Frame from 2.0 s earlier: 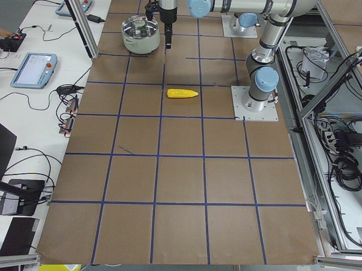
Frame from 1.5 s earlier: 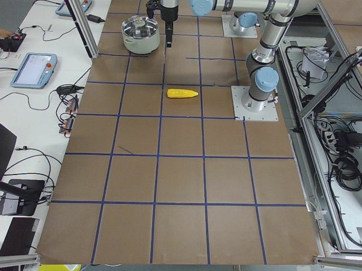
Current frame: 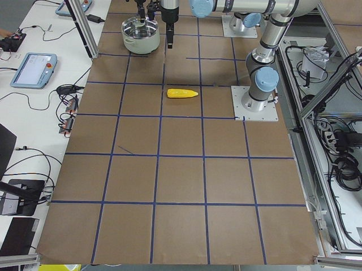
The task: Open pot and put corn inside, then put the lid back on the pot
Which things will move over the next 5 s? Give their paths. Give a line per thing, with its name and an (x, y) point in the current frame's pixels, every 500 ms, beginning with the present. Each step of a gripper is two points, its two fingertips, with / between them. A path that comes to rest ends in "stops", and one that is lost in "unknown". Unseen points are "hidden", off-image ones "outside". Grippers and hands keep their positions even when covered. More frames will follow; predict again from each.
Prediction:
yellow corn cob: (182, 94) (182, 94) (182, 94) (182, 94) (182, 94) (182, 94) (182, 94) (181, 93) (176, 77) (170, 62) (164, 48)
glass pot lid: (140, 27) (140, 27) (140, 27) (140, 27) (140, 27) (141, 21) (149, 12) (159, 2) hidden hidden hidden
robot's left gripper: (170, 48)/(170, 37) (170, 48)/(170, 36) (170, 50)/(170, 39) (172, 55)/(171, 44) (174, 71)/(174, 59) (175, 84)/(176, 72) (178, 96)/(179, 84) (180, 98)/(180, 90) (176, 93)/(176, 89) (170, 73)/(170, 68) (162, 47)/(162, 42)
robot's right gripper: (143, 24)/(141, 17) (137, 25)/(135, 17) (138, 26)/(136, 19) (140, 27)/(138, 20) (142, 27)/(141, 22) (144, 22)/(142, 18) (147, 11)/(146, 7) (161, 0)/outside (172, 0)/outside (178, 2)/outside (178, 1)/outside

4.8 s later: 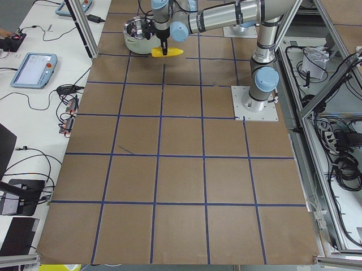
yellow corn cob: (167, 52) (158, 41) (150, 30) (143, 25) (142, 33) stops
glass pot lid: hidden hidden hidden hidden hidden hidden (164, 1) (153, 10) (140, 21) (140, 25) (140, 25)
robot's left gripper: (165, 55)/(164, 50) (156, 36)/(156, 32) (146, 27)/(145, 23) (140, 25)/(140, 23) (139, 27)/(140, 20) (143, 29)/(144, 20) (147, 32)/(150, 24) (154, 39)/(156, 30) (166, 50)/(165, 39) (170, 53)/(168, 42) (167, 54)/(166, 43)
robot's right gripper: (179, 2)/outside outside outside (178, 0)/outside (178, 0)/outside outside (168, 1)/outside (150, 10)/(149, 5) (142, 21)/(140, 17) (142, 25)/(140, 21) (142, 26)/(141, 22)

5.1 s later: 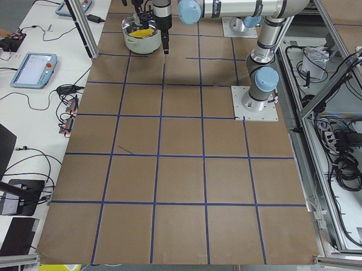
robot's right gripper: (143, 26)/(141, 22) (143, 26)/(141, 21) (143, 25)/(141, 21) (144, 26)/(142, 22) (144, 26)/(142, 22) (143, 26)/(141, 22) (143, 26)/(141, 22) (143, 27)/(141, 23) (142, 27)/(138, 19) (148, 21)/(145, 13) (164, 9)/(160, 2)

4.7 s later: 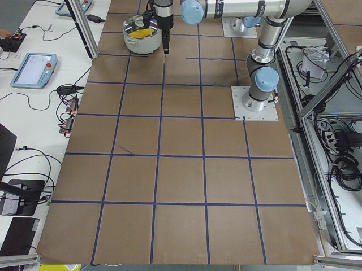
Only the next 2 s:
robot's right gripper: (155, 17)/(151, 9) (168, 2)/outside outside stops

